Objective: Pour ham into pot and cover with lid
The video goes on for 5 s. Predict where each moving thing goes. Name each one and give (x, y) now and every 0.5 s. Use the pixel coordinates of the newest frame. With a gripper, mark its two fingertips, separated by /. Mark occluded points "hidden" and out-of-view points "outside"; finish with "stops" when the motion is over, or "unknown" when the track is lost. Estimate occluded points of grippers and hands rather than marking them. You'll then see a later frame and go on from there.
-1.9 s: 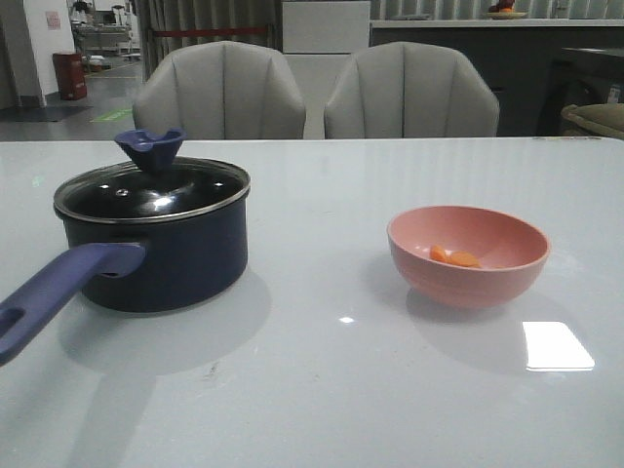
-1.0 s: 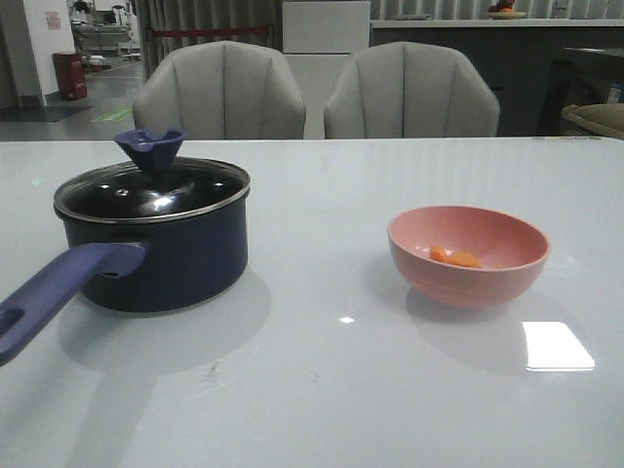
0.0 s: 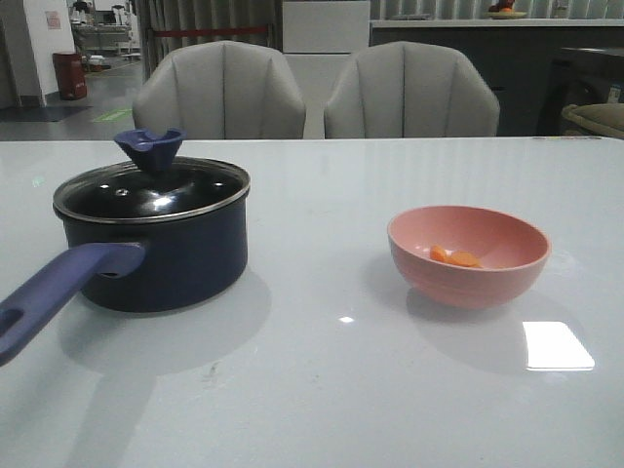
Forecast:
glass lid with blue knob: (152, 183) (152, 183) (152, 183) (152, 183) (152, 183) (152, 183) (152, 183) (152, 183) (152, 181) (144, 169) (125, 141)
left gripper: outside outside outside outside (1, 26)/(19, 25) (48, 76)/(102, 76) (94, 126)/(185, 128) (105, 158)/(202, 160) (108, 157)/(195, 158) (102, 143)/(184, 146) (85, 114)/(169, 119)

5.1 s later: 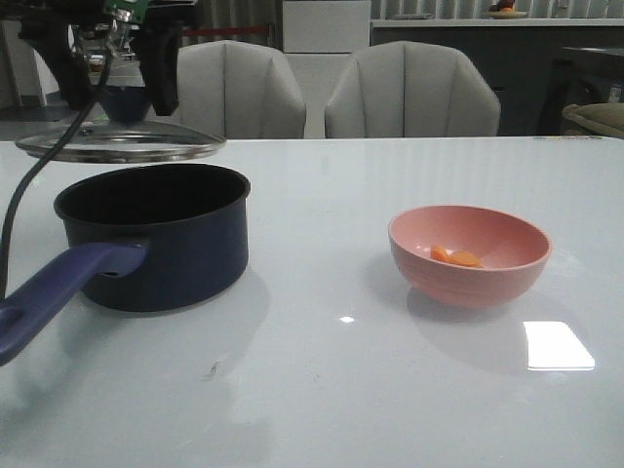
glass lid with blue knob: (121, 136) (12, 134) hidden hidden hidden hidden (2, 267) stops
left gripper: (82, 108)/(166, 114) (0, 106)/(49, 110) outside outside outside outside outside outside outside outside outside

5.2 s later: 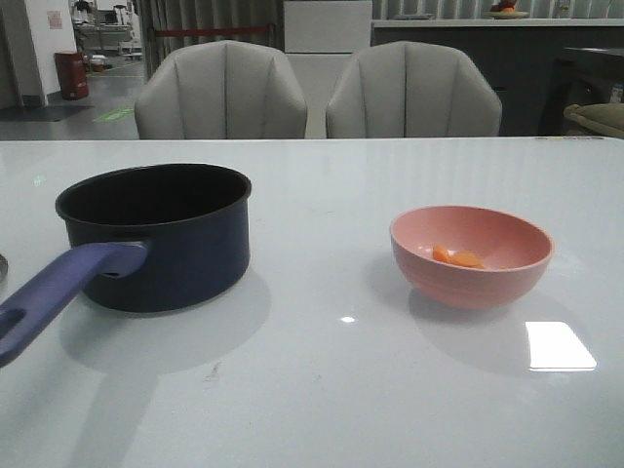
pink bowl: (469, 255) (469, 255) (469, 255) (482, 252) (422, 221) (257, 120) (162, 82) (140, 87) (133, 87) (130, 71) (167, 68)
orange ham slices: (458, 261) (458, 261) (458, 261) (466, 256) (413, 231) (251, 134) (169, 111) (159, 138) (156, 155) (141, 161) hidden
right gripper: outside outside (511, 209)/(576, 208) (528, 260)/(555, 264) (473, 217)/(498, 217) (316, 116)/(341, 117) (214, 76)/(237, 74) (159, 85)/(178, 67) (169, 118)/(184, 101) (173, 120)/(190, 104) (214, 88)/(234, 78)

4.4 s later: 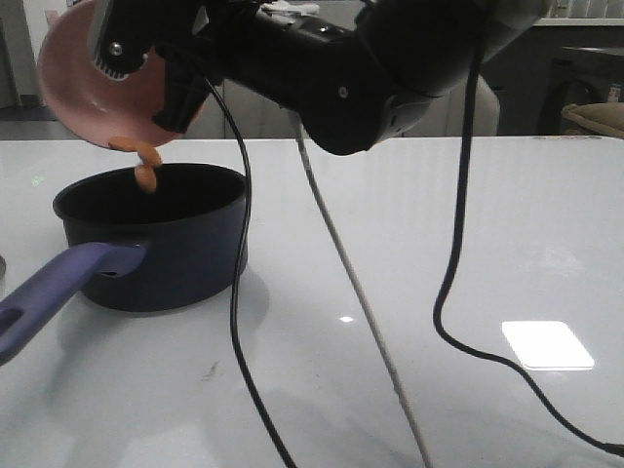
pink bowl: (123, 72) (160, 68) (197, 65) (308, 85) (422, 165) (434, 233) (434, 242) stops
right gripper: (166, 127)/(181, 109) (206, 94)/(225, 83) (247, 62)/(269, 57) (357, 70)/(381, 69) (467, 160)/(490, 159) (476, 218)/(504, 218) (493, 136)/(535, 138) (532, 20)/(579, 22) outside outside outside

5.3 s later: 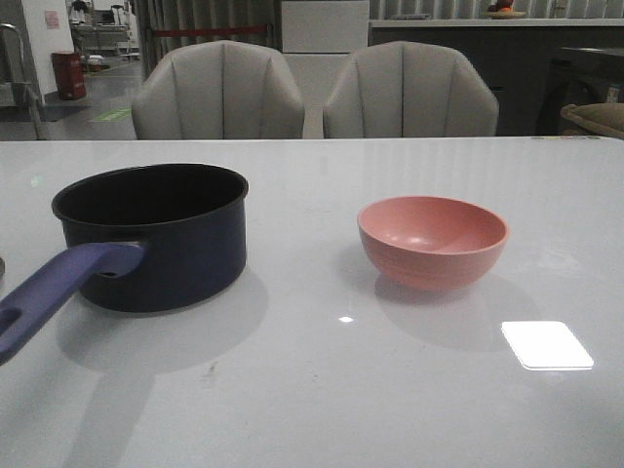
glass lid with blue knob: (2, 267) (2, 267) (2, 267) (2, 267) (2, 267) (2, 265) (3, 254) (5, 182) (96, 168) (145, 159) (149, 170)
left gripper: outside outside outside outside outside outside outside outside (87, 137)/(159, 149) (101, 136)/(172, 147) (107, 148)/(179, 160)

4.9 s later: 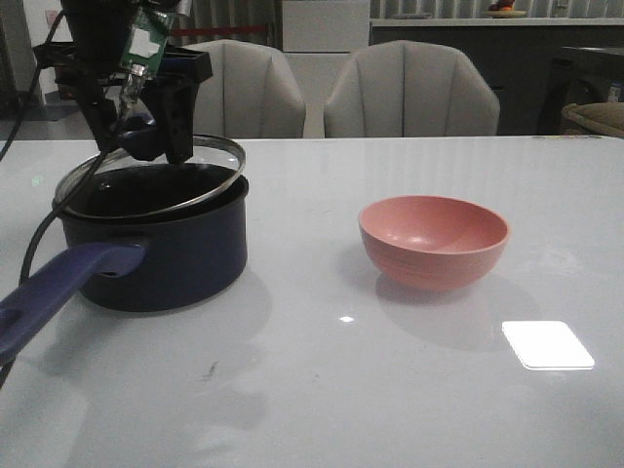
glass lid with blue knob: (150, 172) (147, 165) (138, 183) stops
left gripper: (108, 150)/(179, 162) (104, 142)/(175, 154) (101, 157)/(173, 167) (102, 116)/(183, 130) outside outside outside outside outside outside outside

